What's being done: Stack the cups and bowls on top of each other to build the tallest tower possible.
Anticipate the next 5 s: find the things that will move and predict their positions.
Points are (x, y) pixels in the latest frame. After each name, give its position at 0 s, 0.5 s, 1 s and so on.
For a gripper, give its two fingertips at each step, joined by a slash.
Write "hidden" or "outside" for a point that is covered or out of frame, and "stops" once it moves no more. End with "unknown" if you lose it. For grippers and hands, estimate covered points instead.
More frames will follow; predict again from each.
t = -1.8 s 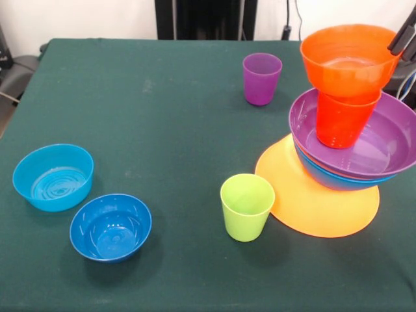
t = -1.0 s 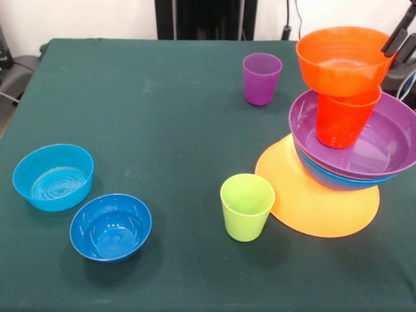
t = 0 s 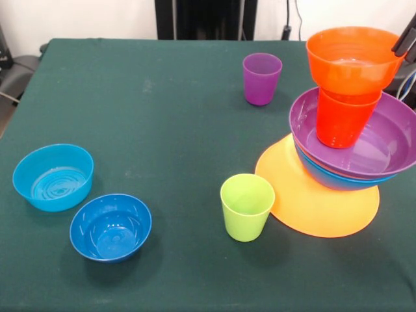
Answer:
gripper: (410, 58)/(410, 58) (411, 58)/(411, 58) outside/(395, 50) outside/(395, 50) outside/(403, 50) outside outside/(391, 1) (360, 9)/outside (271, 35)/(238, 22) (224, 63)/(198, 50) (200, 68)/(179, 56)

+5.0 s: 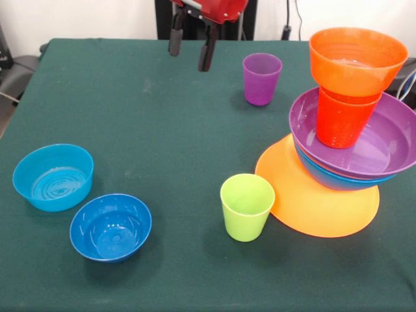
gripper: (200, 68)/(178, 56) (196, 40)/(177, 29) (217, 76)/(196, 65) (196, 119)/(176, 107) (186, 126)/(167, 114) (194, 142)/(176, 130) (207, 164)/(189, 151) (219, 176)/(202, 164) (223, 182)/(206, 169) (233, 188)/(216, 175) (241, 198)/(224, 185)

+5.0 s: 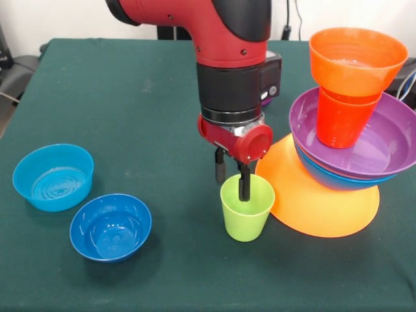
green cup: (247, 207) (247, 207) (256, 206) (249, 206) (246, 198) (253, 167) (241, 125) (231, 69) (242, 1) hidden hidden
gripper: (241, 198)/(224, 185) (244, 199)/(227, 186) (244, 193)/(238, 189) (231, 189)/(231, 189) (228, 186)/(228, 186) (233, 149)/(233, 149) (229, 101)/(229, 101) (199, 41)/(199, 41) outside outside outside

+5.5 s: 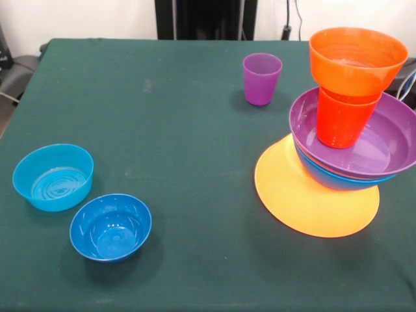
green cup: hidden (348, 3) (338, 19) (349, 45) (363, 33) (402, 14) (410, 11) (394, 17) (380, 22) (398, 15) (408, 8)
gripper: outside outside outside (312, 10)/(312, 10) outside outside outside outside outside outside outside

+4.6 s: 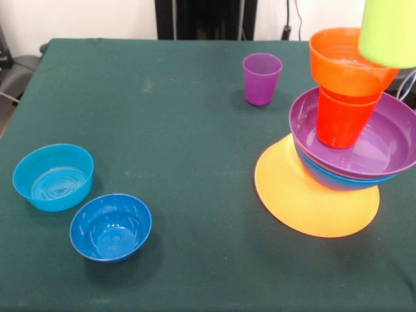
green cup: (403, 13) (409, 6) (398, 6) (397, 6) (400, 6) (402, 6) (395, 7) (382, 9) (375, 13) (372, 17) (367, 20)

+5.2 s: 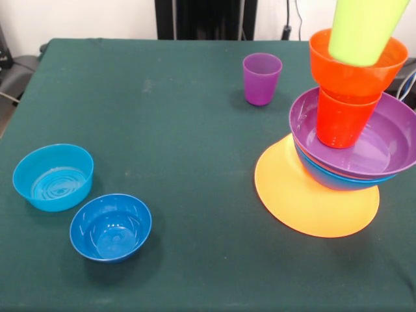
orange bowl: (358, 61) (358, 61) (358, 61) (358, 61) (358, 61) (320, 64) (267, 128) (253, 151) stops
green cup: (366, 21) (360, 27) (360, 28) (366, 27) (368, 31) (309, 44) (255, 68) (250, 70) (256, 67) (255, 67) (251, 70)
purple cup: (261, 79) (261, 79) (261, 79) (261, 79) (261, 79) (261, 79) (252, 56) (263, 49) (277, 48) (275, 49) (264, 49)
gripper: outside (339, 1)/(339, 1) (340, 2)/(340, 2) (347, 1)/(347, 1) (354, 1)/outside (369, 3)/outside (372, 3)/outside (373, 3)/outside (356, 3)/outside (275, 7)/(252, 1) (199, 36)/(181, 27)

